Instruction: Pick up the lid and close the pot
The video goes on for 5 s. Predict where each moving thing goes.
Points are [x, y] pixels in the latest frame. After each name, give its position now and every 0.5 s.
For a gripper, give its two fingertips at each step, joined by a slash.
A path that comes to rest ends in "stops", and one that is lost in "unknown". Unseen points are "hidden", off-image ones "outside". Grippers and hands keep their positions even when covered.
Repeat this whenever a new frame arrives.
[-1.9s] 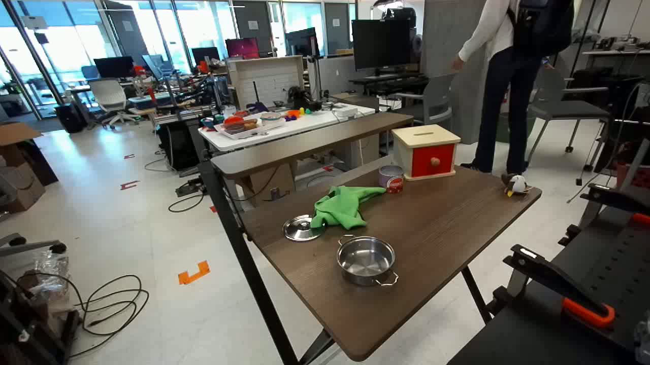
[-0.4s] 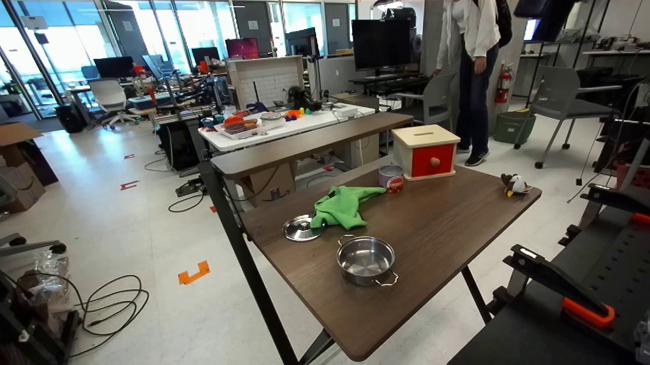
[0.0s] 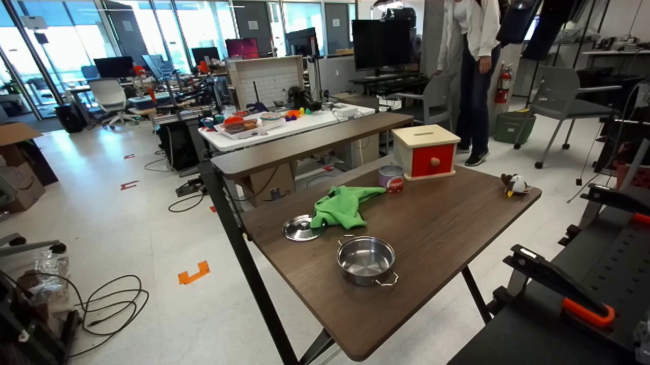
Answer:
gripper: [533, 58]/[511, 43] [532, 58]/[511, 43] [479, 70]/[436, 58] [415, 147]/[367, 143] [354, 202]/[306, 199] [313, 216]/[269, 209] [307, 214]/[267, 204] [310, 222]/[271, 213] [327, 205]/[291, 196] [337, 207]/[301, 200] [300, 211]/[259, 201]

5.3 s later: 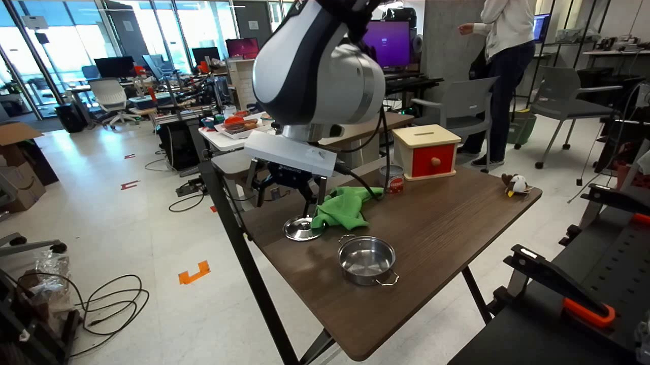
steel pot lid: [303, 228] [303, 228] [304, 225] [310, 226] [311, 233] [323, 228] [361, 200] [402, 210] [406, 232] [380, 263] [365, 255]
green cloth: [343, 206] [345, 206] [346, 206] [346, 206] [345, 209] [346, 211] [369, 204] [380, 212] [383, 214] [384, 226] [382, 226]
gripper: [304, 215]/[263, 205] [324, 225]/[285, 217] [326, 224]/[302, 220] [318, 223]/[309, 222] [318, 232]/[309, 232] [329, 225]/[319, 226] [365, 195]/[355, 197] [407, 204]/[398, 208] [409, 226]/[401, 230] [385, 256]/[376, 260] [370, 250]/[360, 253]

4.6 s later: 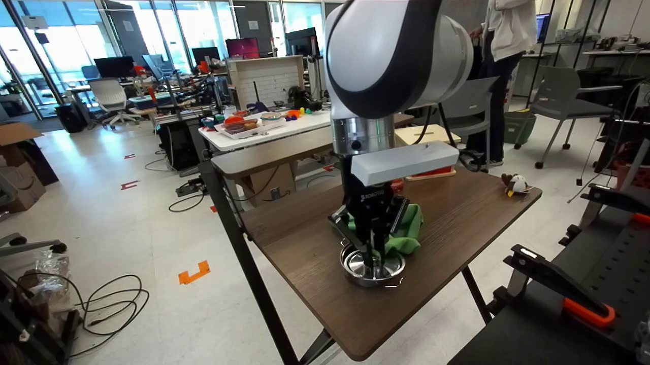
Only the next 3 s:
steel pot lid: [374, 263] [364, 253] [366, 249] [366, 254] stops
gripper: [380, 257]/[370, 261] [369, 248]/[359, 252] [371, 243]/[361, 247] [383, 237]/[354, 247] [364, 199]/[320, 209] stops

